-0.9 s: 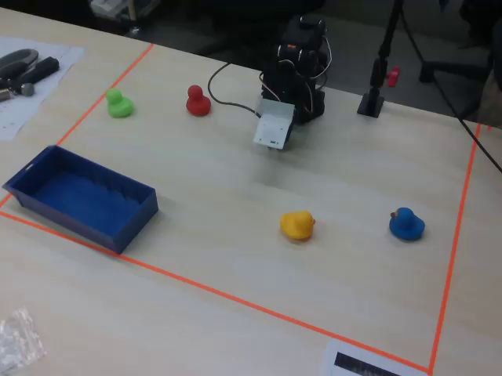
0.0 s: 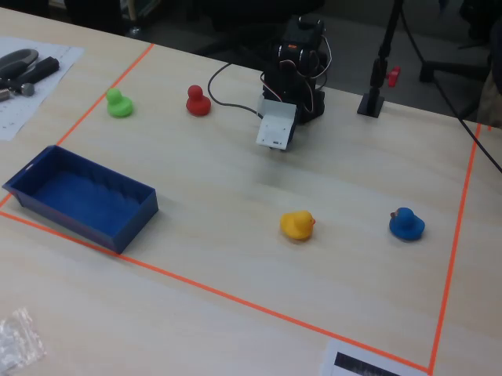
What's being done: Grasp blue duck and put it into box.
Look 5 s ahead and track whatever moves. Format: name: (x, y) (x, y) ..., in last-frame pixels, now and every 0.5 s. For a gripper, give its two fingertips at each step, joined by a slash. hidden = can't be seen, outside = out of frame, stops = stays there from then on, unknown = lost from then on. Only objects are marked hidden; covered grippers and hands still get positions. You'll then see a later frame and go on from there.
blue rubber duck: (407, 225) (407, 225) (407, 225) (407, 225) (407, 225) (407, 225) (407, 225) (407, 225) (405, 226) (389, 222) (235, 172)
gripper: (273, 150)/(277, 150) (273, 150)/(277, 150) (273, 150)/(279, 151) (274, 150)/(276, 150) (316, 174)/(316, 174) (365, 197)/(398, 186) (381, 220)/(423, 207) (389, 230)/(431, 217) (391, 240)/(426, 229) (391, 235)/(397, 233) (253, 181)/(260, 182)

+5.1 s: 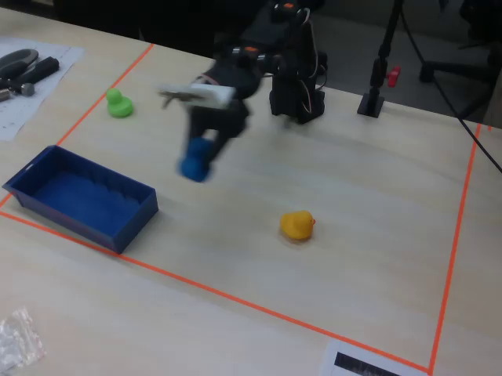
blue rubber duck: (197, 160) (56, 141) (79, 160) (101, 178) (123, 197) stops
dark blue box: (82, 198) (82, 198) (86, 196) (90, 193) (95, 190) stops
gripper: (191, 170)/(197, 171) (49, 138)/(50, 141) (73, 169)/(74, 171) (108, 184)/(109, 188) (111, 181)/(110, 200) (146, 97)/(146, 97) (262, 114)/(262, 114) (271, 151)/(271, 151) (275, 148)/(275, 148) stops

